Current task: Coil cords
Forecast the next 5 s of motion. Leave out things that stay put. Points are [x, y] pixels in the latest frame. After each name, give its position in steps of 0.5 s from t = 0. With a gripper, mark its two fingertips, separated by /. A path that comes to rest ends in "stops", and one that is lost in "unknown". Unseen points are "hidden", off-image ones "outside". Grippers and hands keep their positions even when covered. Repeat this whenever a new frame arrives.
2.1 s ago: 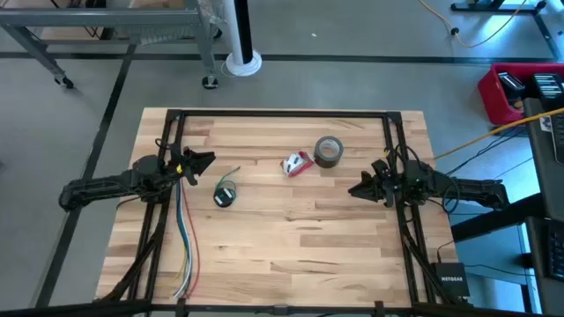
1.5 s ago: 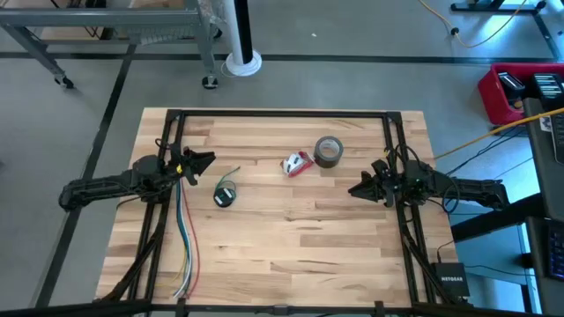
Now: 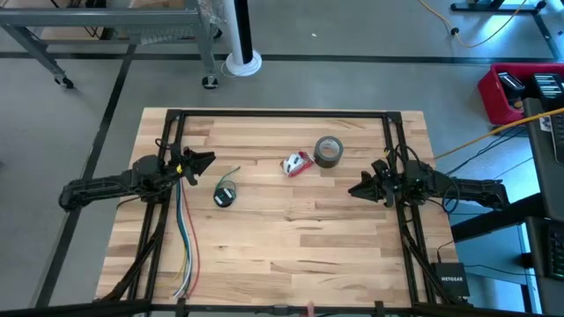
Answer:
robot's left gripper: [214, 154]/[215, 157] [214, 154]/[215, 157] [214, 154]/[215, 157] [214, 154]/[215, 157] [214, 154]/[215, 157] [212, 149]/[213, 152] [212, 150]/[212, 149] [216, 163]/[217, 166] [198, 179]/[201, 180] [209, 193]/[212, 194] [214, 196]/[218, 196]
robot's right gripper: [351, 195]/[348, 192] [351, 195]/[348, 192] [351, 195]/[348, 192] [351, 195]/[348, 192] [351, 169]/[349, 167] [355, 160]/[352, 161] [331, 155]/[330, 154] [304, 166]/[305, 165] [293, 174]/[294, 173] stops

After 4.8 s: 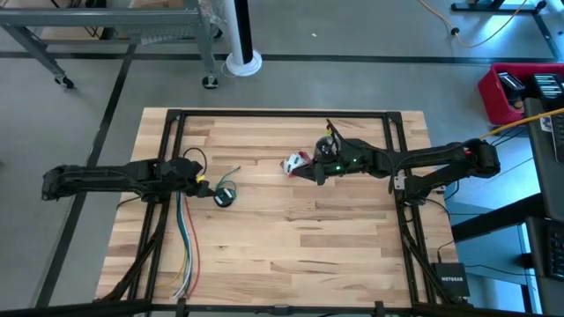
black spool of green wire: [225, 196] [225, 193] [229, 192] [231, 191] [231, 191] [238, 191] [238, 191] [239, 191] [241, 192] [244, 193] [248, 187]
robot's left gripper: [212, 194]/[216, 195] [212, 199]/[216, 199] [220, 195]/[223, 196] [227, 190]/[230, 190] [235, 186]/[237, 186] [217, 179]/[221, 182] [221, 189]/[226, 192] [230, 192]/[235, 194] [228, 189]/[233, 191] [235, 192]/[239, 193] [241, 191]/[242, 191]

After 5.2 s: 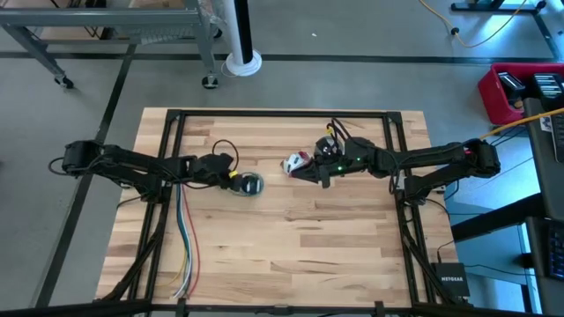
black spool of green wire: [250, 184] [257, 163] [223, 107] [223, 112] [222, 116] [227, 126] [249, 156] [226, 135] [254, 160] [261, 173] [262, 176]
robot's left gripper: [248, 183]/[248, 183] [252, 162]/[252, 162] [212, 115]/[212, 115] [195, 119]/[195, 119] [206, 122]/[206, 122] [231, 139]/[231, 139] [237, 155]/[237, 155] [216, 142]/[216, 142] [243, 164]/[243, 164] [251, 175]/[251, 175] [252, 179]/[252, 179]
robot's right gripper: [292, 174]/[292, 173] [291, 170]/[291, 168] [290, 165]/[291, 163] [290, 165]/[291, 163] [290, 165]/[291, 163] [290, 165]/[291, 163] [291, 160]/[290, 159] [291, 158]/[291, 156] [290, 147]/[290, 146] [280, 157]/[281, 156] [271, 168]/[272, 166]

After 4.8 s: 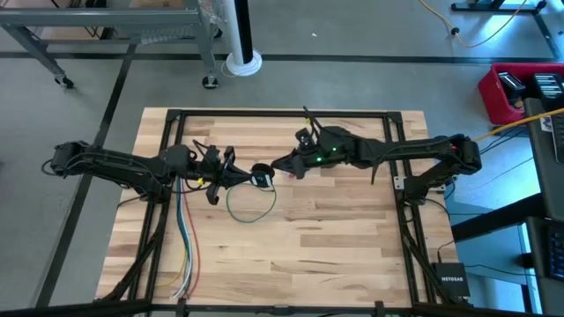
black spool of green wire: [262, 176] [262, 177] [262, 176] [261, 175] [258, 167] [257, 144] [257, 143] [256, 145] stops
robot's left gripper: [252, 177]/[252, 177] [253, 179]/[253, 179] [252, 177]/[252, 177] [252, 177]/[252, 177] [246, 169]/[245, 170] [233, 154]/[232, 156] [241, 154]/[240, 156] [246, 153]/[244, 159] [245, 150]/[242, 157] stops
robot's right gripper: [271, 165]/[273, 163] [272, 171]/[273, 169] [270, 167]/[272, 165] [265, 169]/[265, 169] [263, 162]/[263, 161] [264, 136]/[264, 136] [265, 136]/[265, 135] [262, 140]/[262, 140] stops

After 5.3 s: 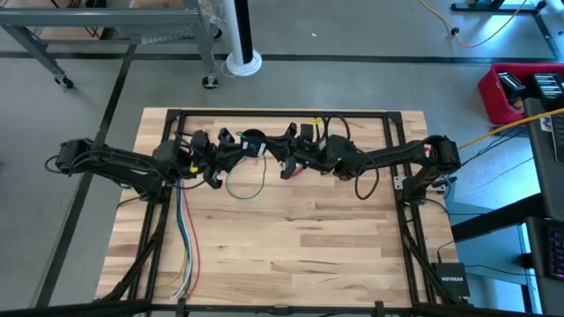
black spool of green wire: [253, 144] [253, 148] [242, 151] [245, 170] [251, 182] [261, 182] [265, 182] [268, 183] stops
robot's left gripper: [251, 148]/[250, 151] [248, 153]/[248, 153] [237, 158]/[237, 158] [235, 180]/[235, 180] [244, 188]/[244, 188] [254, 185]/[254, 185] [262, 186]/[262, 186] stops
robot's right gripper: [258, 140]/[258, 140] [260, 141]/[261, 139] [270, 149]/[270, 147] [270, 168]/[271, 167] [271, 171]/[271, 170] [272, 174]/[273, 173] [272, 176]/[273, 175] [276, 179]/[277, 177] [277, 176]/[278, 174] [277, 174]/[278, 172] [277, 180]/[278, 179]

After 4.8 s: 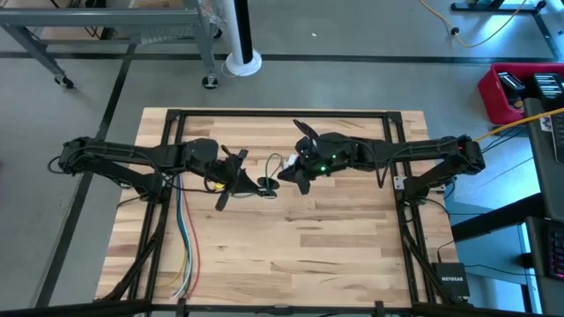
robot's left gripper: [261, 190]/[261, 190] [261, 190]/[261, 190] [261, 191]/[261, 191] [261, 191]/[261, 191] [263, 189]/[263, 189] [263, 188]/[263, 188] [257, 175]/[256, 177] [258, 162]/[258, 164] [263, 177]/[263, 179] [281, 177]/[280, 179] [282, 173]/[280, 183]
robot's right gripper: [278, 177]/[279, 175] [277, 181]/[277, 179] [277, 182]/[277, 180] [277, 184]/[278, 182] [276, 183]/[277, 181] [277, 182]/[277, 182] [278, 183]/[278, 183] [280, 193]/[280, 193] [275, 190]/[275, 190] stops

